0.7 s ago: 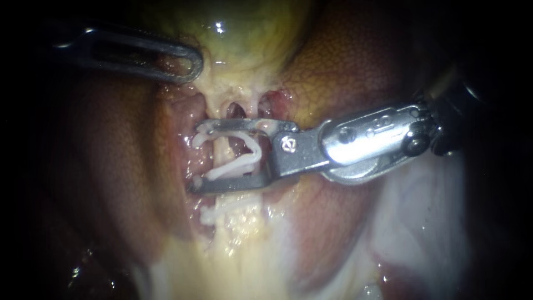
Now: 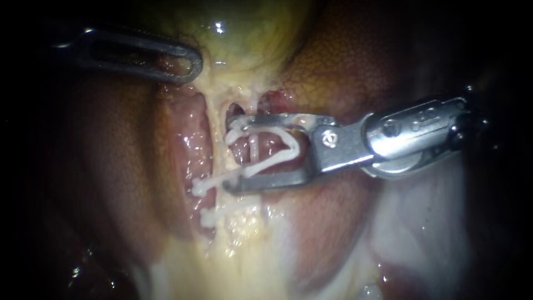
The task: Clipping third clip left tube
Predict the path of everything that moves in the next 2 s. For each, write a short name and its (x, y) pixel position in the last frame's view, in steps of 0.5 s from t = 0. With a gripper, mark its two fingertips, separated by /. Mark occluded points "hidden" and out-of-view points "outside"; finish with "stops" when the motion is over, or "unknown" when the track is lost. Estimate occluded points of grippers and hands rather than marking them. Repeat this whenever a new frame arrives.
white surgical clip: (264, 151) (271, 150) (263, 145) (244, 138) (226, 132)
right gripper: (231, 125)/(224, 184) (241, 126)/(235, 181) (231, 122)/(229, 174) (207, 117)/(212, 165) (184, 111)/(194, 156)

